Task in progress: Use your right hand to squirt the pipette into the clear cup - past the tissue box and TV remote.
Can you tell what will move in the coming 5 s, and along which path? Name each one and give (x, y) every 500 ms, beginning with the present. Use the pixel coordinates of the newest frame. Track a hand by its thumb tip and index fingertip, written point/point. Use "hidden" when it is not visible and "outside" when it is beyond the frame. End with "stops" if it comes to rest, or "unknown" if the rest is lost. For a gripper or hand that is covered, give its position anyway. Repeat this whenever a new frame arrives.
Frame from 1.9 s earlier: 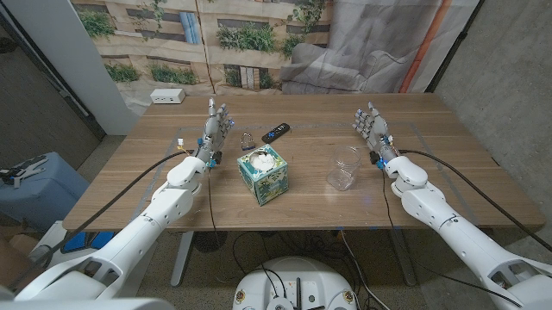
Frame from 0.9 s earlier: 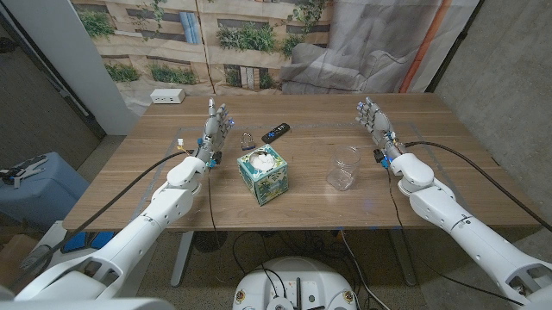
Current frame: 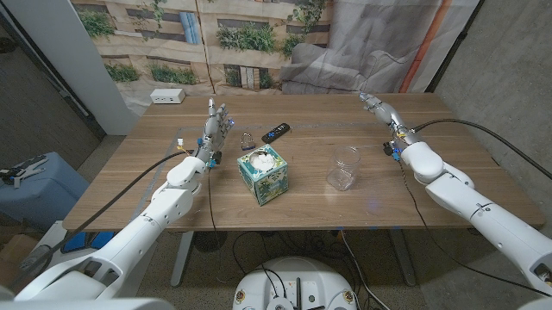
right robot hand: (365, 108)/(361, 94) (353, 104)/(359, 93) (351, 113)/(354, 98) (349, 121)/(349, 103) (348, 125)/(347, 108) (350, 130)/(349, 113) (352, 135)/(351, 119) (354, 141)/(351, 126) (353, 144)/(348, 131) (352, 147)/(347, 135) (351, 150)/(347, 139)

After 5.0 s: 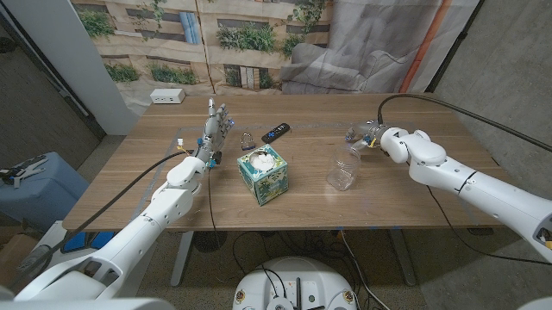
right robot hand: (351, 150)/(347, 139) (351, 150)/(347, 142) (351, 149)/(347, 143) (352, 149)/(347, 144) (352, 149)/(348, 144) (352, 148)/(348, 145) (352, 148)/(348, 146) (351, 147)/(347, 147) (351, 146)/(347, 146) (350, 140)/(347, 139) (351, 132)/(347, 130)

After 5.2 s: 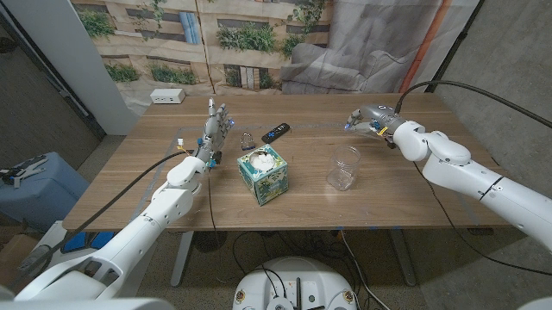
clear plastic pipette: (361, 133) (361, 129) (360, 123) (362, 117) (365, 113) (367, 116) (368, 118) (367, 122) (365, 127) (363, 130) (358, 135)
right robot hand: (351, 128)/(347, 127) (351, 121)/(346, 118) (353, 112)/(348, 109) (358, 103)/(353, 99) (366, 98)/(360, 92) (371, 99)/(366, 93) (376, 100)/(373, 94) (377, 104)/(375, 97) (377, 108)/(374, 102) (374, 115)/(372, 108) (368, 122)/(365, 115)

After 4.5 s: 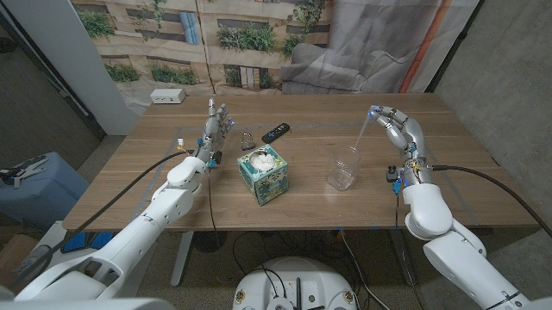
clear plastic pipette: (363, 130) (358, 135) (353, 140) (351, 144) (349, 150) (348, 153) (348, 155) stops
right robot hand: (374, 115)/(372, 108) (368, 122)/(365, 115) (362, 127)/(359, 121) (358, 132)/(356, 125) (357, 137)/(353, 131) (355, 140)/(352, 134) (354, 142)/(351, 136) stops

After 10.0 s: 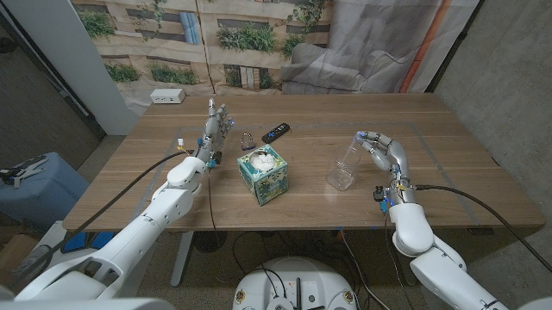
clear plastic pipette: (348, 152) (350, 146) (352, 139) (354, 131) (358, 126) (363, 122) (368, 119) (370, 120) (371, 126) (372, 131) (373, 134)
right robot hand: (360, 140)/(358, 134) (361, 133)/(359, 127) (362, 126)/(360, 120) (363, 116)/(361, 110) (366, 111)/(364, 105) (371, 108)/(369, 101) (376, 105)/(374, 98) (378, 107)/(376, 101) (378, 114)/(377, 108) (379, 120)/(377, 114) (380, 124)/(378, 118)

